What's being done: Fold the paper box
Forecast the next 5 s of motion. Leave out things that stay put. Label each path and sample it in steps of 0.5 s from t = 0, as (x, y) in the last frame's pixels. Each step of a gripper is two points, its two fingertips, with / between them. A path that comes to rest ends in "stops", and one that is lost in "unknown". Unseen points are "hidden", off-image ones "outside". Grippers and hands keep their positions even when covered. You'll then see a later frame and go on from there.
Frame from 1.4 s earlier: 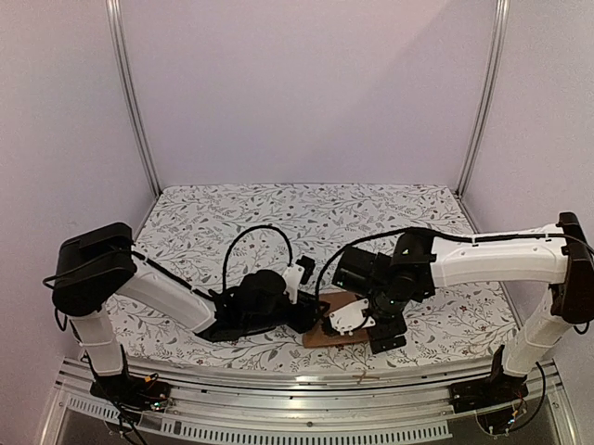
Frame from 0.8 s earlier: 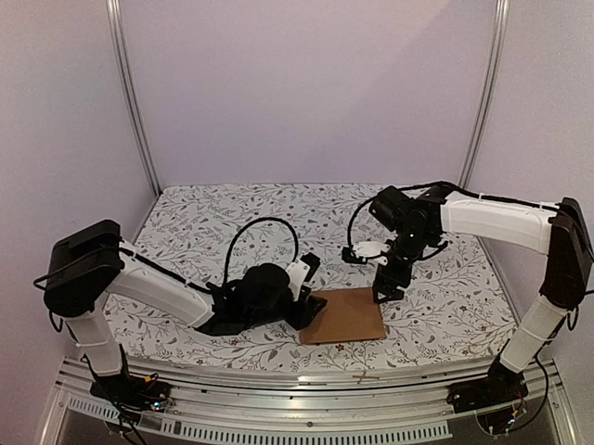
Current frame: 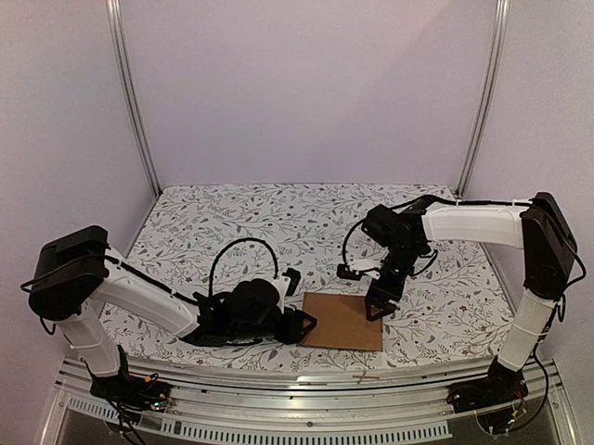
brown cardboard box: (342, 323) (346, 323) (350, 324) (351, 323) (358, 292) (361, 283) stops
robot's left gripper: (301, 317)/(315, 322) (314, 306)/(327, 310) (298, 283)/(312, 289) (250, 293)/(264, 299) (251, 304)/(265, 310) (282, 298)/(299, 307) (306, 223)/(323, 233) (321, 246)/(331, 254) (330, 240)/(335, 244) (333, 247)/(335, 248) (333, 248)/(333, 248)
robot's right gripper: (369, 319)/(377, 298) (370, 322)/(377, 301) (375, 306)/(379, 294) (374, 300)/(376, 296) (381, 296)/(383, 294) (386, 295)/(392, 290) (416, 246)/(435, 223) (423, 292)/(429, 267) (414, 300)/(418, 274) (410, 304)/(412, 280) (403, 309)/(403, 289)

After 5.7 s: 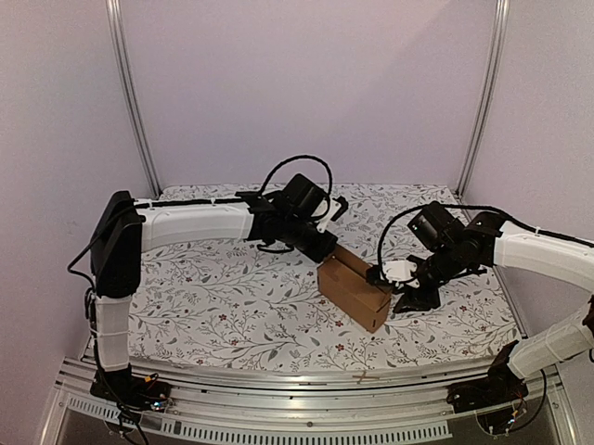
brown cardboard box: (355, 287) (355, 286) (355, 288) (355, 288) (355, 288) (355, 290) (354, 290) (354, 290) (354, 291) (351, 294) (347, 299)
robot's left gripper: (331, 249)/(331, 249) (329, 250)/(329, 250) (332, 253)/(332, 253) (330, 254)/(330, 254) (330, 254)/(330, 254) (331, 254)/(331, 254) (331, 254)/(331, 254) (328, 256)/(328, 256) (328, 257)/(328, 257) (316, 263)/(321, 267) (304, 260)/(314, 266)
robot's right gripper: (395, 312)/(393, 294) (394, 304)/(394, 292) (392, 300)/(392, 289) (392, 301)/(393, 290) (392, 302)/(392, 290) (392, 303)/(392, 291) (391, 308)/(391, 294) stops

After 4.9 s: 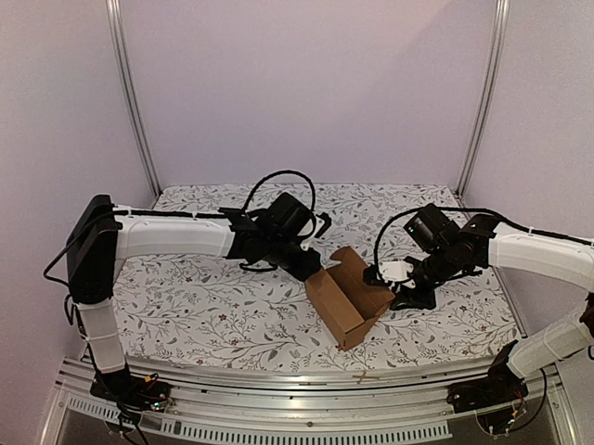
brown cardboard box: (348, 299) (343, 300) (326, 299) (326, 301) (337, 296) (322, 306) (297, 324) (290, 324) (292, 323) (289, 327) (286, 335)
robot's left gripper: (309, 262)/(318, 268) (283, 287)/(285, 288) (301, 289)/(303, 289) (312, 288)/(315, 289) (324, 298)/(326, 298) (330, 323)/(332, 323) (260, 348)/(263, 347) (219, 273)/(225, 273) (254, 243)/(267, 247) (259, 281)/(270, 285) (258, 298)/(267, 301)
robot's right gripper: (391, 309)/(391, 298) (387, 311)/(386, 301) (356, 316)/(353, 304) (342, 315)/(340, 304) (351, 308)/(351, 297) (348, 294)/(346, 282) (314, 329)/(310, 318) (316, 326)/(311, 314) (308, 332)/(303, 319) (304, 344)/(299, 332) (305, 344)/(300, 333)

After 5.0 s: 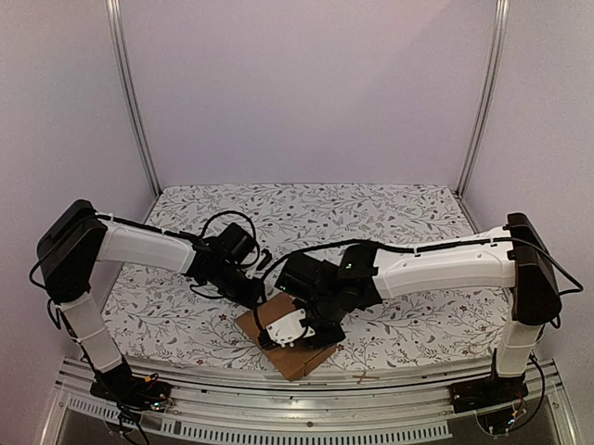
brown cardboard box: (286, 336) (285, 339) (284, 339) (284, 339) (283, 339) (282, 340) (283, 340) (287, 339) (287, 339) (293, 337) (298, 334)
robot's left gripper: (256, 300)/(265, 303) (251, 284)/(261, 288) (250, 292)/(260, 295) (247, 301)/(256, 304) (246, 298)/(255, 301) (240, 305)/(251, 309) (243, 300)/(254, 304) (257, 300)/(266, 303) (250, 290)/(261, 294) (257, 304)/(267, 307) (267, 298)/(277, 301)

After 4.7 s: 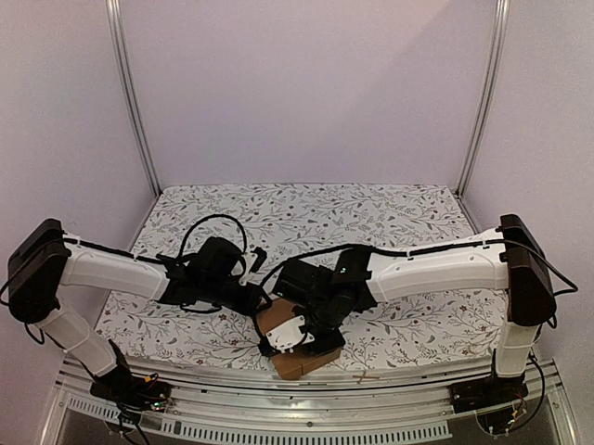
brown cardboard box: (295, 337) (300, 333) (300, 333) (303, 328) (307, 323) (311, 317) (315, 318) (320, 320) (320, 321) (324, 316) (333, 310)
robot's left gripper: (261, 302)/(270, 305) (267, 292)/(278, 297) (233, 282)/(246, 286) (216, 327)/(225, 329) (223, 336)/(233, 338) (237, 332)/(248, 335) (275, 323)/(286, 327) (272, 327)/(283, 331) (261, 332)/(274, 333) (285, 325)/(296, 325) (311, 324)/(323, 325)
robot's right gripper: (307, 351)/(302, 340) (316, 337)/(311, 324) (329, 304)/(328, 294) (323, 316)/(323, 309) (326, 321)/(325, 315) (342, 317)/(342, 312) (348, 316)/(348, 311) (345, 294)/(346, 288) (343, 304)/(344, 300) (345, 303)/(345, 298) (353, 302)/(354, 297)

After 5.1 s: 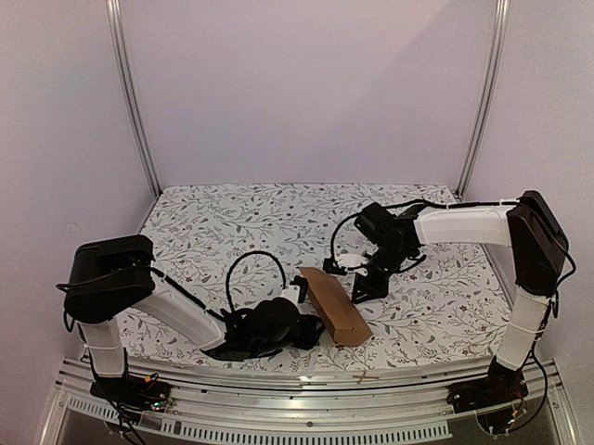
brown cardboard box: (334, 309) (341, 300) (342, 299) (346, 299) (354, 295) stops
robot's left gripper: (315, 322)/(326, 323) (327, 317)/(338, 321) (328, 311)/(337, 314) (334, 307)/(343, 311) (333, 307)/(345, 312) (315, 283)/(332, 293) (310, 234)/(325, 244) (318, 250)/(328, 260) (319, 255)/(325, 259) (326, 258)/(326, 258) (328, 258)/(328, 258)
robot's right gripper: (353, 302)/(354, 297) (353, 302)/(354, 297) (356, 296)/(357, 289) (359, 298)/(361, 291) (370, 293)/(373, 286) (379, 287)/(383, 279) (401, 269)/(404, 257) (425, 288)/(423, 267) (414, 298)/(409, 277) (400, 300)/(397, 285) (397, 306)/(395, 293)

